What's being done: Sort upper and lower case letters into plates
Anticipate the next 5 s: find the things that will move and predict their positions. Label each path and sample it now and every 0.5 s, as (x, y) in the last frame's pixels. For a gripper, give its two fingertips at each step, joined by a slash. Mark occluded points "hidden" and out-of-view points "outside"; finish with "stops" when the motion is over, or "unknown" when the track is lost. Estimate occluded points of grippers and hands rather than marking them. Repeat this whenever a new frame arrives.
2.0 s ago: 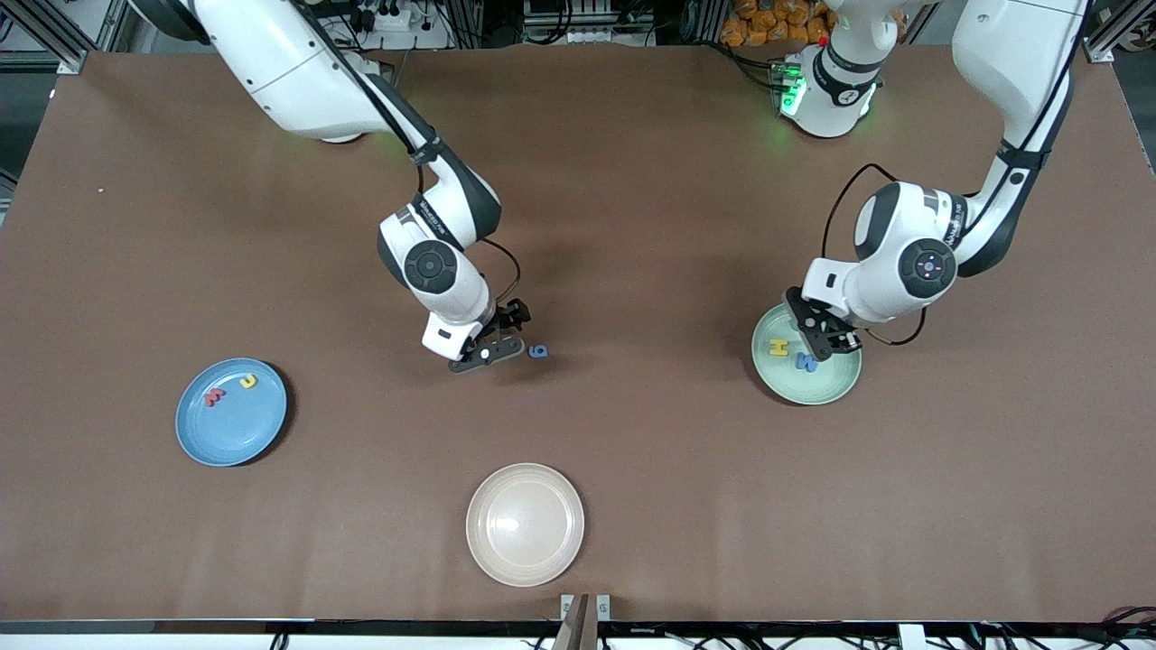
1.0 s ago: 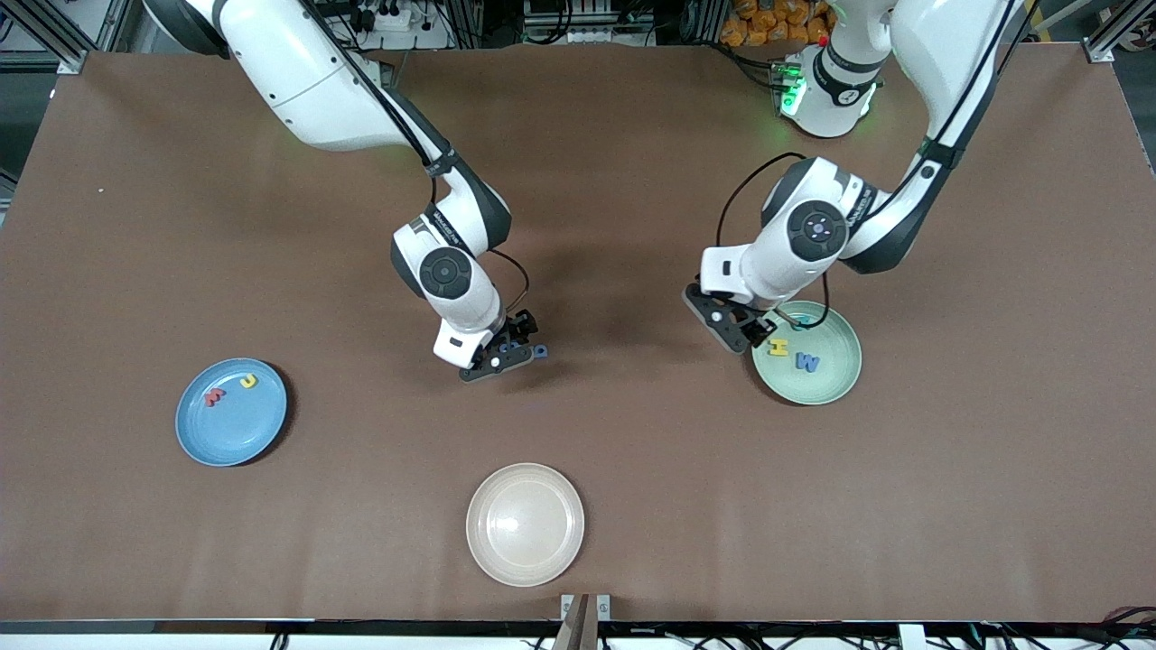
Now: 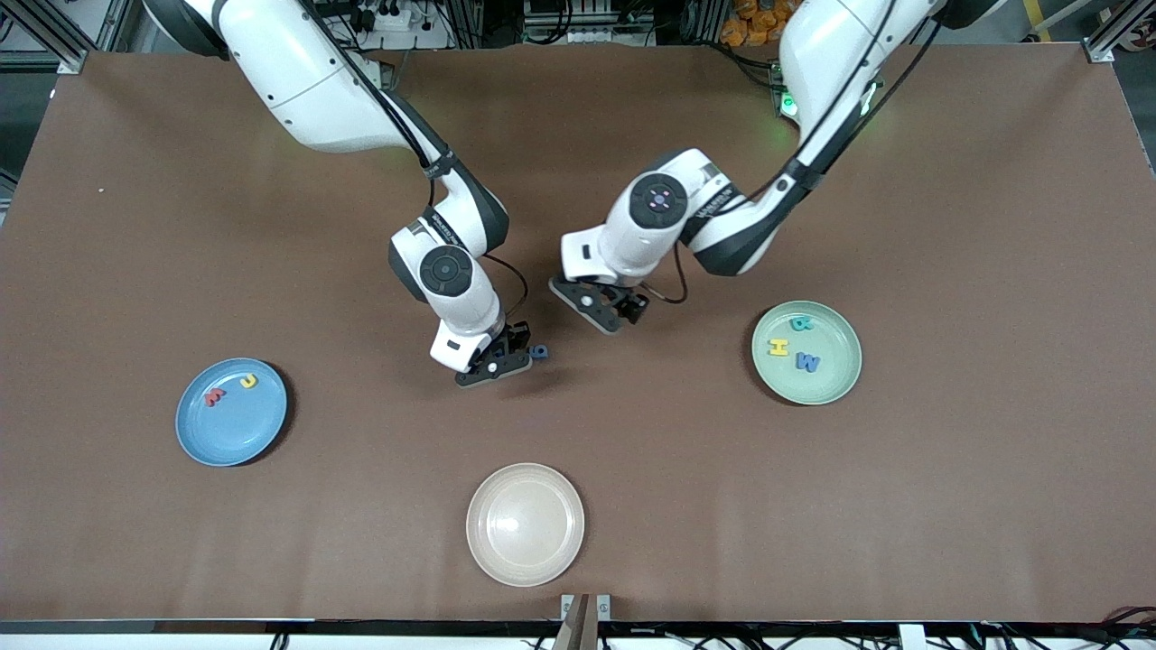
robot's left gripper: (578, 285)/(617, 316) (540, 283)/(578, 315) (485, 271)/(519, 307) (470, 285)/(499, 320) (478, 301)/(506, 335) (479, 298)/(503, 330) (480, 307)/(499, 329) (478, 306)/(494, 324) (479, 308)/(493, 323) (481, 310)/(492, 323) (503, 317)/(515, 328)
robot's right gripper: (493, 362)/(512, 356) (407, 393)/(428, 391) (253, 410)/(274, 407) (216, 410)/(253, 404) (202, 409)/(253, 401) (204, 408)/(255, 400) (205, 408)/(256, 400) (206, 407)/(256, 400) (208, 408)/(258, 400) stops

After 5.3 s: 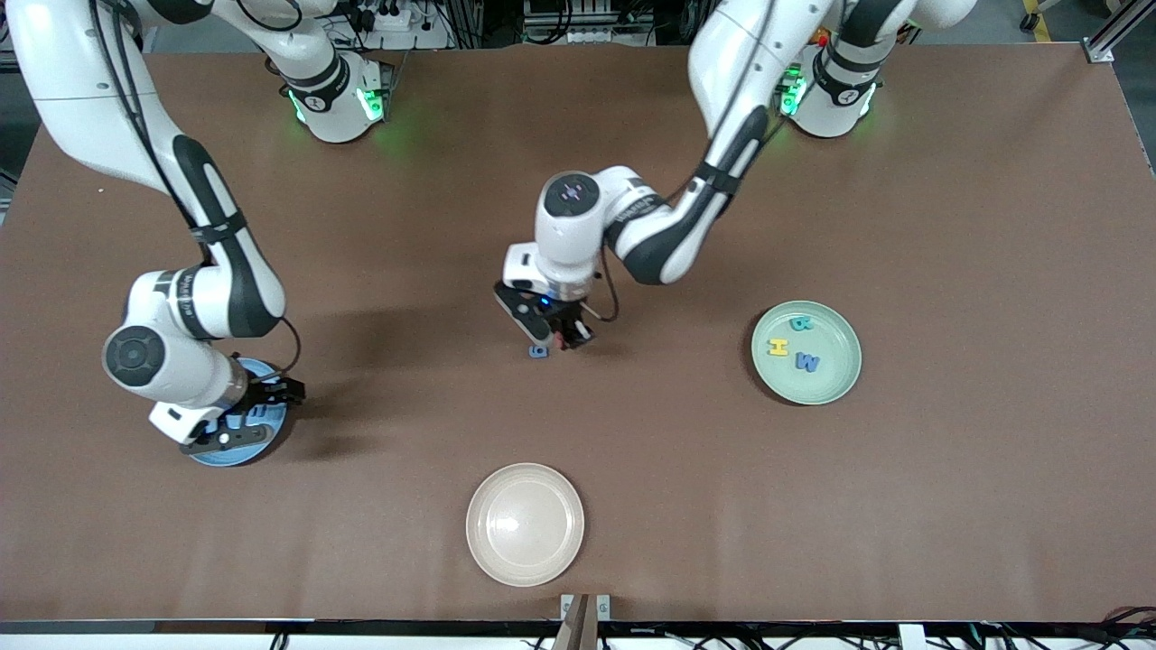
robot's left gripper: (549, 333)/(560, 346) (674, 356)/(684, 372) (776, 345)/(787, 361) (827, 342)/(836, 358) (820, 330)/(840, 367) (811, 330)/(839, 369) (793, 341)/(837, 368) (816, 343)/(873, 362) (846, 328)/(915, 348) (864, 286)/(937, 302) (871, 277)/(946, 291)
robot's right gripper: (245, 409)/(294, 400) (359, 398)/(410, 396) (476, 365)/(524, 365) (508, 358)/(554, 360) (519, 351)/(565, 354) (516, 351)/(562, 355) (516, 352)/(558, 356) (529, 354)/(549, 356) (495, 381)/(514, 384) (330, 428)/(349, 430) (228, 424)/(248, 423)

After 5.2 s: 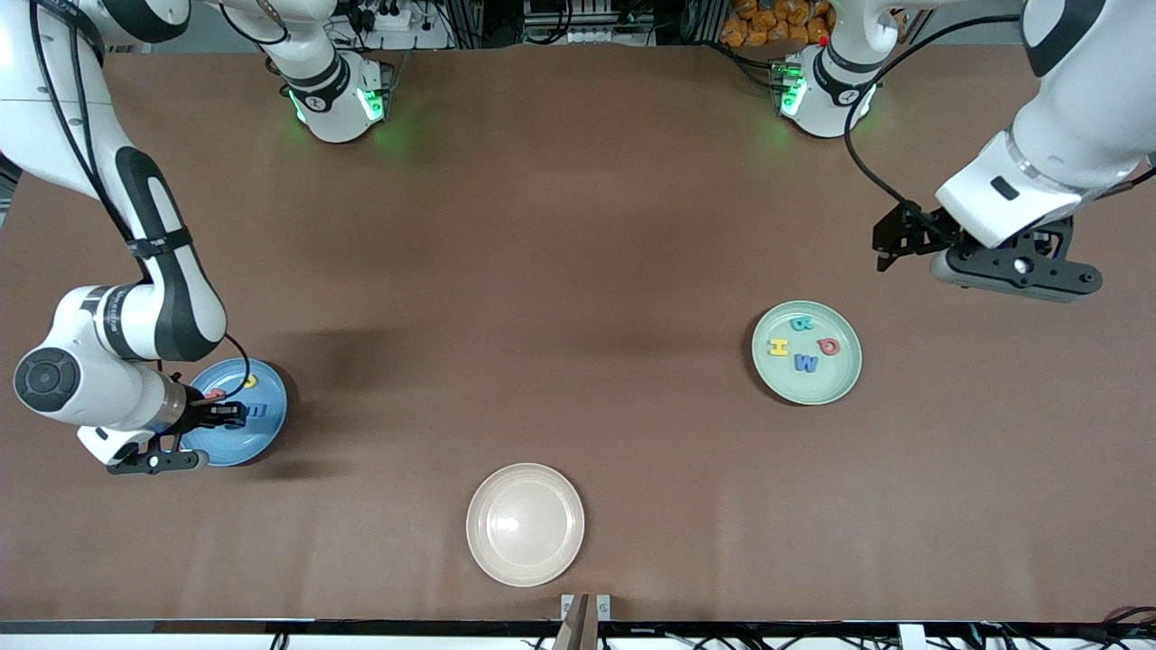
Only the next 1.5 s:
robot's left gripper: (881, 267)/(958, 281) (910, 241)/(990, 251) (919, 237)/(998, 246) (907, 231)/(985, 242)
robot's right gripper: (215, 423)/(241, 421) (201, 388)/(256, 383) (175, 332)/(234, 330) (108, 297)/(177, 295)

